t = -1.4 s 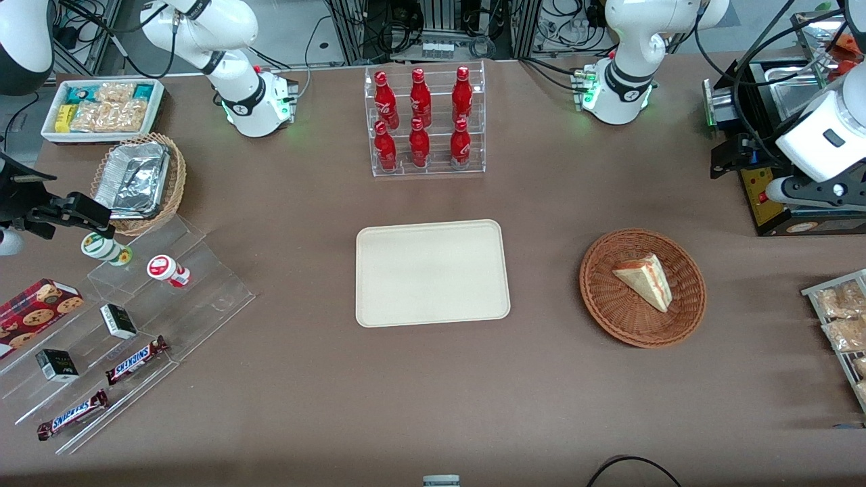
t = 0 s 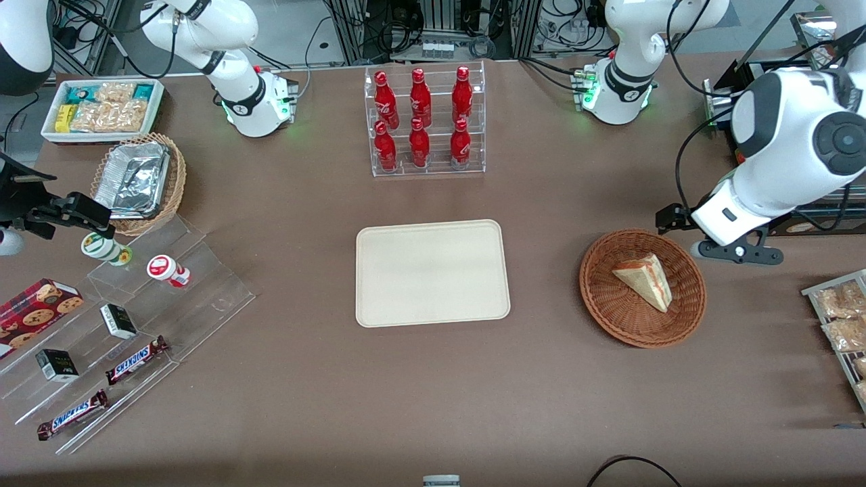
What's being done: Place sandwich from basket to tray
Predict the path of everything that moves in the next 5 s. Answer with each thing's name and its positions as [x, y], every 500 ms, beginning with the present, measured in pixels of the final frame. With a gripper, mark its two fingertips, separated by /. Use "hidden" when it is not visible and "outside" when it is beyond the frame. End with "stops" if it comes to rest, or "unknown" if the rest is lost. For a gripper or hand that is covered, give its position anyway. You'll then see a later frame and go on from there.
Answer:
triangular sandwich: [647, 280] [647, 280] [647, 280] [647, 280] [647, 280] [647, 280] [644, 281] [641, 281] [597, 277] [535, 271] [479, 267]
gripper: [662, 230]/[708, 235] [651, 243]/[693, 244] [650, 256]/[686, 240] [649, 269]/[676, 245] [643, 273]/[665, 247] [636, 277]/[658, 251] [638, 276]/[651, 259] [641, 272]/[647, 265] [600, 267]/[606, 264] [536, 251]/[542, 250] [467, 246]/[473, 245]

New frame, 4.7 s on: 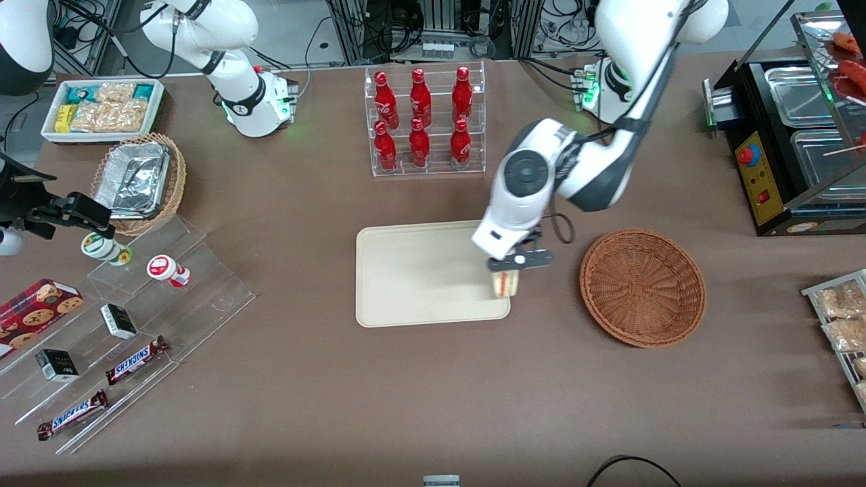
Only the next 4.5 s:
triangular sandwich: [505, 268] [455, 266] [444, 267] stops
gripper: [502, 248]/[508, 247] [447, 247]/[453, 246] [439, 251]/[445, 250] [439, 252]/[445, 251] [424, 256]/[453, 249] [421, 244]/[459, 234] [480, 249]/[524, 247] [563, 247]/[610, 251] [621, 220]/[671, 227] [654, 187]/[705, 193]

